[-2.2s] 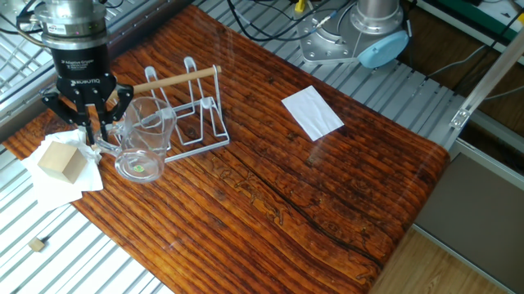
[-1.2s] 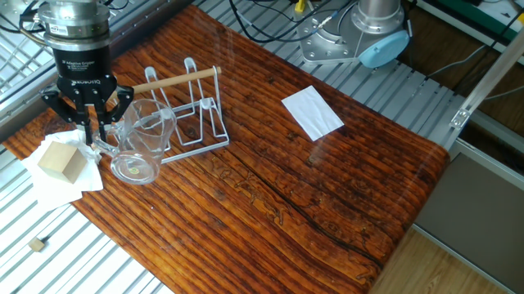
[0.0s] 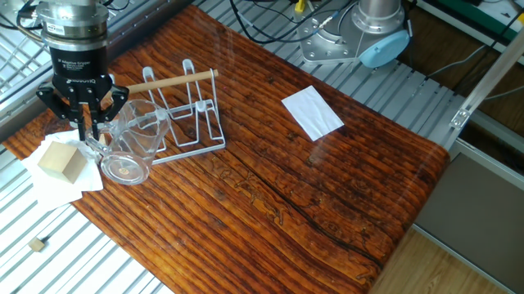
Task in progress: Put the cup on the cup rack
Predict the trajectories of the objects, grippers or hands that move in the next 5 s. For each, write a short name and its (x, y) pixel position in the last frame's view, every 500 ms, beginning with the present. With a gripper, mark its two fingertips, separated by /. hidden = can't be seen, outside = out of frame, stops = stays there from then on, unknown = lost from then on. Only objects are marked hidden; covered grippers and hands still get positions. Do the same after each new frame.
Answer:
clear plastic mug: (133, 143) (135, 141) (136, 143) (135, 148) (132, 154) (133, 161) (130, 161) (126, 159) (127, 163) (124, 162) (120, 160)
white wire cup rack with wooden handle: (167, 115) (167, 115) (167, 115) (166, 116) (164, 117) (164, 118) (164, 118) (161, 118) (161, 118) (159, 119) (156, 120)
gripper: (91, 137)/(90, 137) (93, 137)/(92, 137) (94, 137)/(94, 137) (95, 146)/(95, 146) (88, 150)/(87, 150) (90, 154)/(89, 154) (89, 158)/(88, 158) (83, 154)/(83, 154) (86, 159)/(85, 159) (80, 157)/(79, 157) (77, 156)/(76, 156)

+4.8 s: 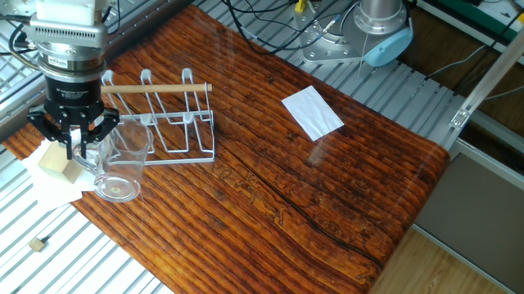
clear plastic mug: (122, 160) (118, 161) (118, 159) (118, 157) (117, 152) (116, 147) (117, 146) (111, 142) (106, 139) stops
white wire cup rack with wooden handle: (156, 119) (156, 120) (155, 120) (155, 121) (155, 120) (155, 120) (154, 120) (151, 122) (147, 123) stops
gripper: (78, 156)/(77, 156) (74, 156)/(73, 155) (71, 156)/(70, 156) (74, 154)/(73, 154) (80, 144)/(79, 144) (82, 136)/(82, 136) (80, 136)/(80, 136) (64, 128)/(63, 128) (64, 130)/(63, 130) (67, 130)/(67, 130) (72, 131)/(71, 131)

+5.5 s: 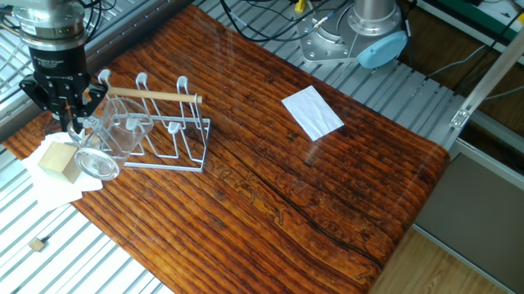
clear plastic mug: (111, 138) (110, 142) (107, 144) (100, 149) (94, 154) (85, 153) (79, 151) (77, 148) (78, 142) (79, 135) (79, 133)
gripper: (74, 130)/(73, 130) (74, 133)/(73, 133) (70, 134)/(70, 133) (68, 137)/(67, 137) (54, 143)/(54, 143) (40, 144)/(39, 144) (34, 144)/(33, 144) (31, 143)/(31, 143) (33, 138)/(32, 138) (34, 132)/(34, 132) (34, 131)/(33, 131)

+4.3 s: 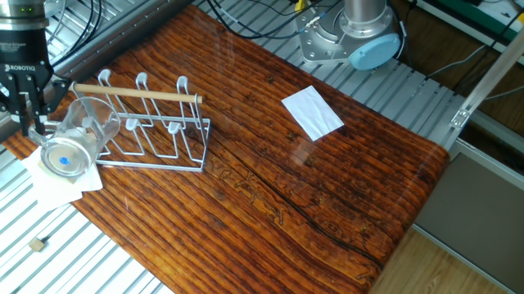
gripper: (34, 134)/(33, 134) (34, 131)/(34, 131) (34, 132)/(33, 132) (33, 135)/(32, 135) (34, 137)/(34, 137) (35, 138)/(34, 138) (36, 137)/(36, 137) (38, 138)/(37, 138) (39, 140)/(38, 140) stops

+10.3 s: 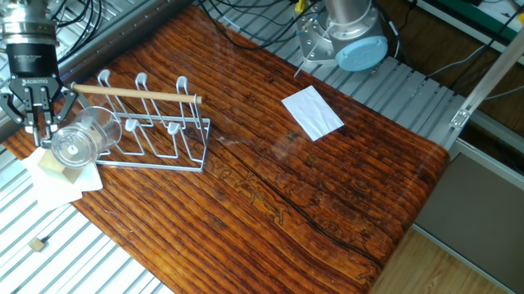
clear plastic mug: (84, 138) (85, 137) (87, 137) (90, 136) (90, 135) (93, 135) (94, 135) (96, 135) stops
gripper: (44, 146)/(44, 146) (45, 147)/(45, 147) (47, 148)/(47, 148) (51, 150)/(50, 150) (53, 152)/(52, 152) (55, 153)/(55, 154) (58, 155)/(57, 156) (59, 156)/(59, 157) stops

